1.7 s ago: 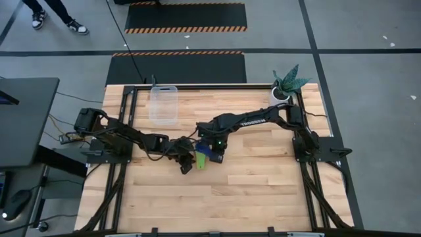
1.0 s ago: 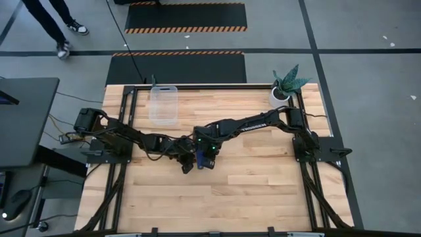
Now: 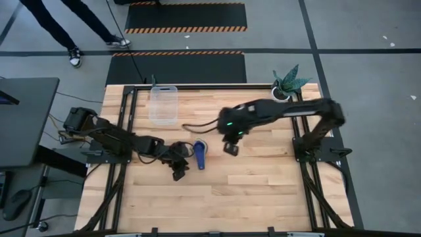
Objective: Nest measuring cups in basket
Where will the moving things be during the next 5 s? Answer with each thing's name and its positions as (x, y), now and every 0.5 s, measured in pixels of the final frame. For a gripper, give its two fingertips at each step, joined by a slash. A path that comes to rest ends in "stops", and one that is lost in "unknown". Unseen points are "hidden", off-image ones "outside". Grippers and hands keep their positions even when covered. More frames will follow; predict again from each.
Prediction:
robot's left gripper: (189, 164)/(190, 169) (189, 171)/(190, 175) (192, 162)/(196, 166) (191, 157)/(196, 159) (192, 160)/(198, 161) (199, 158)/(205, 159) (200, 159)/(206, 160) (202, 159)/(207, 160) (202, 154)/(208, 155) (197, 161)/(203, 159) (196, 159)/(203, 158)
robot's right gripper: (223, 142)/(223, 142) (262, 117)/(262, 117) (275, 124)/(275, 124) (268, 140)/(268, 140) (273, 151)/(273, 151) stops

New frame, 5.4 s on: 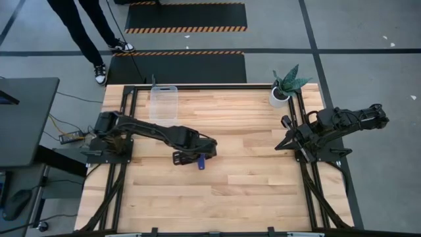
robot's left gripper: (193, 162)/(207, 158) (194, 161)/(209, 157) (194, 162)/(209, 159) (195, 161)/(210, 158) (198, 160)/(207, 159) stops
robot's right gripper: (276, 150)/(275, 149) (276, 149)/(275, 149) (276, 149)/(275, 148) (276, 149)/(275, 148) (276, 149)/(275, 148) (276, 149)/(275, 148) (276, 149)/(275, 148) (276, 149)/(275, 148) (276, 149)/(275, 148) (280, 139)/(279, 138) (287, 137)/(286, 137)

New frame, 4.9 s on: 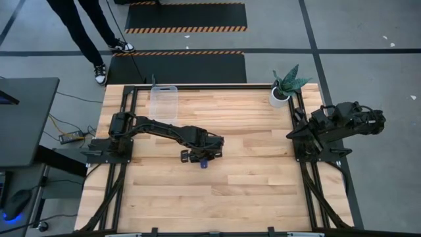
robot's left gripper: (202, 162)/(210, 160) (201, 162)/(208, 161) (201, 163)/(208, 162) (201, 162)/(208, 161) (201, 162)/(207, 161) (200, 160)/(206, 160) (198, 158)/(204, 157) (197, 158)/(204, 158) (196, 157)/(203, 157) (197, 156)/(203, 156) (197, 154)/(203, 154)

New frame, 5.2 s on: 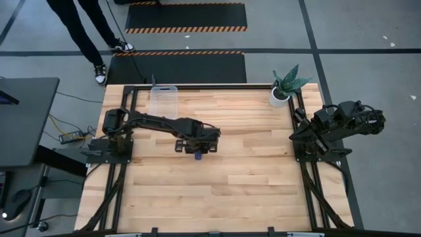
blue measuring cup: (197, 145) (194, 139) (188, 131) (183, 122) (177, 111) (169, 101) (165, 99) (163, 102) (163, 107) (165, 104) (167, 101)
robot's left gripper: (197, 153)/(203, 153) (194, 146)/(200, 146) (188, 138)/(194, 138) (182, 130)/(189, 130) (176, 119)/(183, 118) (167, 108)/(173, 108) (163, 108)/(169, 108) (162, 110)/(168, 109) (162, 116)/(168, 115) (166, 114)/(172, 113) (167, 113)/(174, 113)

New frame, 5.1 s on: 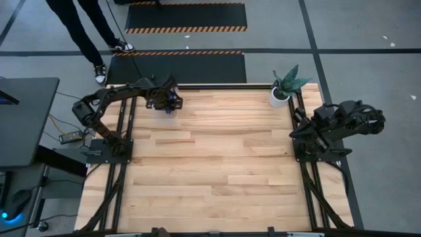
robot's left gripper: (167, 110)/(174, 110) (167, 109)/(174, 110) (169, 109)/(175, 109) (181, 106)/(187, 107) (191, 112)/(197, 114) (180, 111)/(187, 112) (172, 105)/(179, 106) (180, 95)/(186, 96) (180, 86)/(186, 87) (173, 85)/(180, 87) (168, 86)/(175, 87)
robot's right gripper: (290, 136)/(289, 135) (292, 134)/(291, 133) (292, 134)/(291, 134) (290, 134)/(290, 134) (290, 134)/(289, 134) (291, 133)/(291, 133) (291, 133)/(291, 133) (292, 132)/(291, 132) (291, 131)/(291, 131) (288, 124)/(288, 124) (289, 123)/(289, 123)

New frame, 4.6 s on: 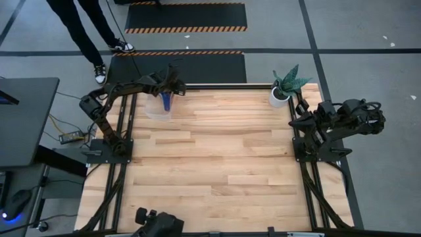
blue measuring cup: (166, 98) (164, 98) (163, 98) (161, 98) (159, 98) stops
nested measuring cups with green top cup: (166, 98) (165, 98) (164, 98) (163, 98) (160, 98) stops
robot's left gripper: (171, 86)/(178, 87) (168, 86)/(175, 87) (178, 87)/(185, 89) (172, 95)/(179, 97) (167, 96)/(173, 98) (179, 98)/(184, 101) (185, 112)/(186, 116) (176, 125)/(177, 127) (147, 123)/(148, 123) (141, 131)/(141, 131) (151, 132)/(151, 132)
robot's right gripper: (289, 123)/(289, 123) (289, 123)/(289, 123) (289, 123)/(289, 123) (289, 123)/(289, 123) (290, 122)/(290, 122) (287, 126)/(287, 126) (292, 128)/(292, 128) (293, 125)/(293, 125) (291, 125)/(290, 124) (290, 136)/(288, 132) (296, 135)/(293, 131)

